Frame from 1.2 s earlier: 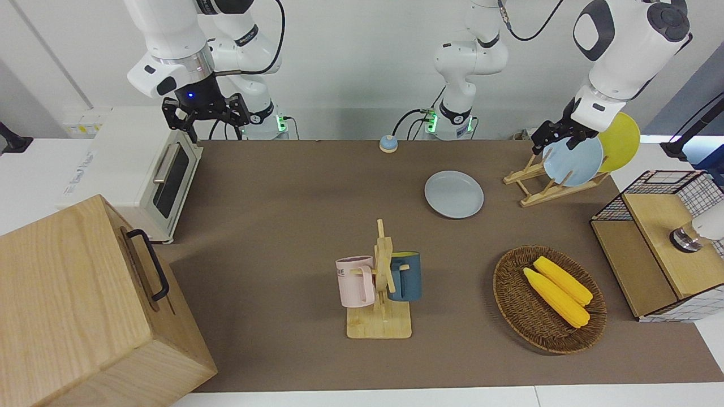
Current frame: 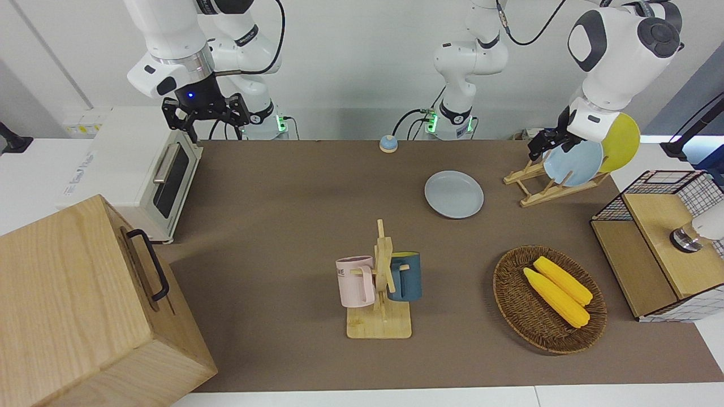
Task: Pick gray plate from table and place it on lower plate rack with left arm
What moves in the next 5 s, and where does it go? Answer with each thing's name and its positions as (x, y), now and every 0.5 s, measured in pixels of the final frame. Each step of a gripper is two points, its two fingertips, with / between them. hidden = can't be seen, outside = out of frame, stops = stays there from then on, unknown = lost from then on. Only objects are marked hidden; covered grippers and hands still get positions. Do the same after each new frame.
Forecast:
gray plate: (454, 194) (454, 194) (454, 194) (454, 194) (454, 194) (454, 194) (452, 196) (455, 201) (476, 196) (501, 189) (523, 177)
robot's left gripper: (533, 158)/(563, 149) (517, 172)/(546, 165) (487, 189)/(512, 184) (479, 192)/(504, 186) (469, 194)/(492, 187) (468, 196)/(485, 191) (475, 194)/(477, 193) (477, 194)/(478, 194) (488, 190)/(489, 190) (524, 178)/(524, 177) (553, 157)/(554, 157)

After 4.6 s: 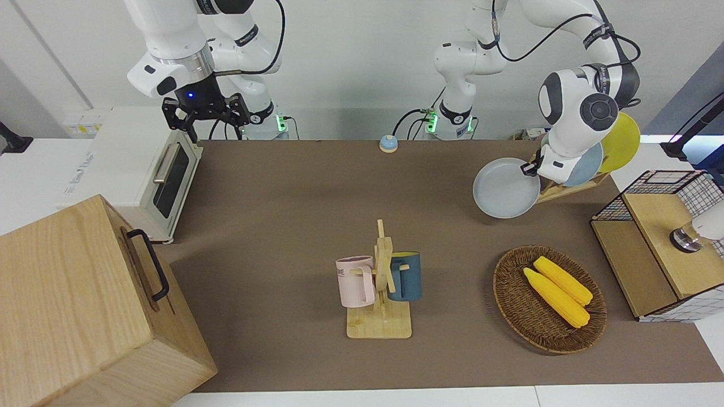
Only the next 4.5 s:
gray plate: (506, 188) (528, 175) (540, 168) stops
robot's left gripper: (532, 173)/(533, 173) (557, 155)/(557, 154) (576, 146)/(576, 146) (571, 147)/(572, 146) (563, 149)/(570, 145) (544, 156)/(567, 143) (523, 163)/(551, 148) (523, 175)/(550, 161) (540, 154)/(569, 147) (543, 138)/(574, 136)

